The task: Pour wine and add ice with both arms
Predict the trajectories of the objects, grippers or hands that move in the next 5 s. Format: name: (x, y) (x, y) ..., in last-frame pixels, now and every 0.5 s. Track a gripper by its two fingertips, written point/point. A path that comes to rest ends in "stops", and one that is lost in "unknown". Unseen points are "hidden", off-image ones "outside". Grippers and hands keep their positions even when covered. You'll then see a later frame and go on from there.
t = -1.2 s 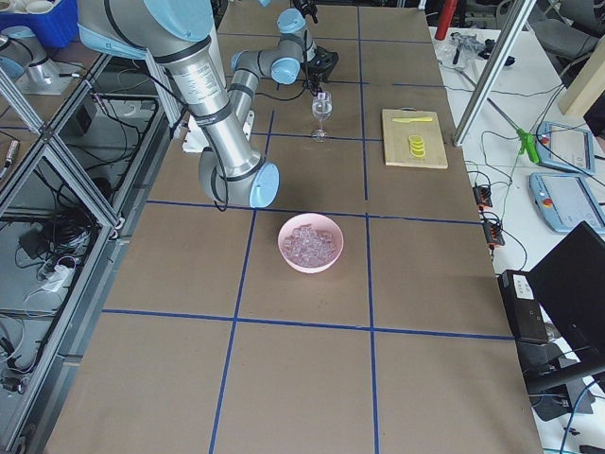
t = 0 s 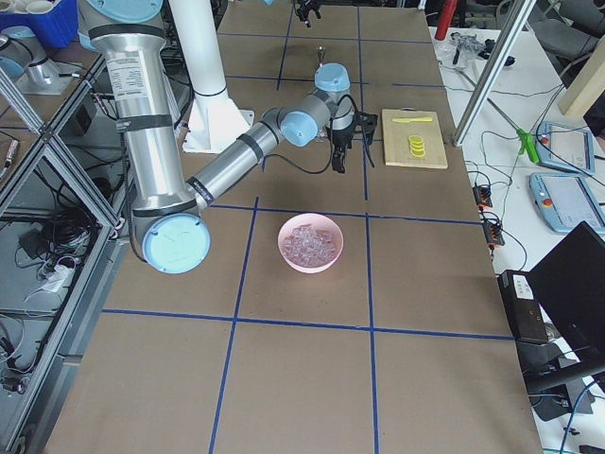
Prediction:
robot's left gripper: (316, 20)/(307, 28) (330, 9)/(322, 18) (338, 5)/(331, 13) outside outside outside outside outside stops
robot's right gripper: (347, 150)/(341, 173) (357, 210)/(358, 237) (357, 256)/(363, 286) (349, 266)/(355, 297) (346, 269)/(351, 300) (344, 270)/(349, 301) stops

